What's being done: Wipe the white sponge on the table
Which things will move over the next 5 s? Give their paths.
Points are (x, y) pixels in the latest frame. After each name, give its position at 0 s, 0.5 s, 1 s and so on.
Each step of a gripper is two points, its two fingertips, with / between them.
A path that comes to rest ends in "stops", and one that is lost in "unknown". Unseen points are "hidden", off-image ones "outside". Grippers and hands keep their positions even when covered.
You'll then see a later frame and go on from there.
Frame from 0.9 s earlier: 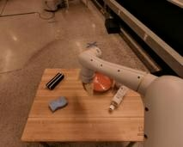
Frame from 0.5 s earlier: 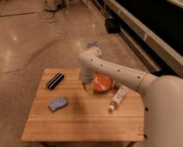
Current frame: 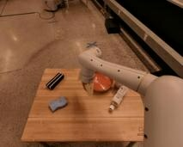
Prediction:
blue-grey sponge: (58, 104) (58, 104) (58, 104) (58, 104) (58, 104) (58, 104) (58, 104) (58, 104) (58, 104) (63, 103) (72, 102)
robot's right gripper: (88, 94)/(77, 80) (88, 94)/(77, 80) (88, 94)/(77, 80) (88, 94)/(77, 81) (84, 99)/(72, 88) (74, 101)/(63, 90) (68, 102)/(57, 91) (65, 105)/(54, 94) (63, 104)/(58, 99) (63, 100)/(63, 100) (72, 96)/(71, 95)

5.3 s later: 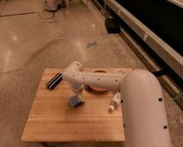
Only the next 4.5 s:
blue-grey sponge: (77, 101) (76, 106) (75, 111) (70, 111) (65, 108) (66, 102) (72, 96) (82, 95) (87, 99) (85, 107)
robot's right gripper: (78, 97)/(77, 96) (82, 102)/(81, 101) (77, 106)/(76, 105) (71, 107)/(70, 107) (66, 103)/(65, 102) (66, 97)/(65, 96) (72, 91)/(72, 90) (83, 89)/(83, 89) (88, 93)/(88, 93) (86, 101)/(85, 101)

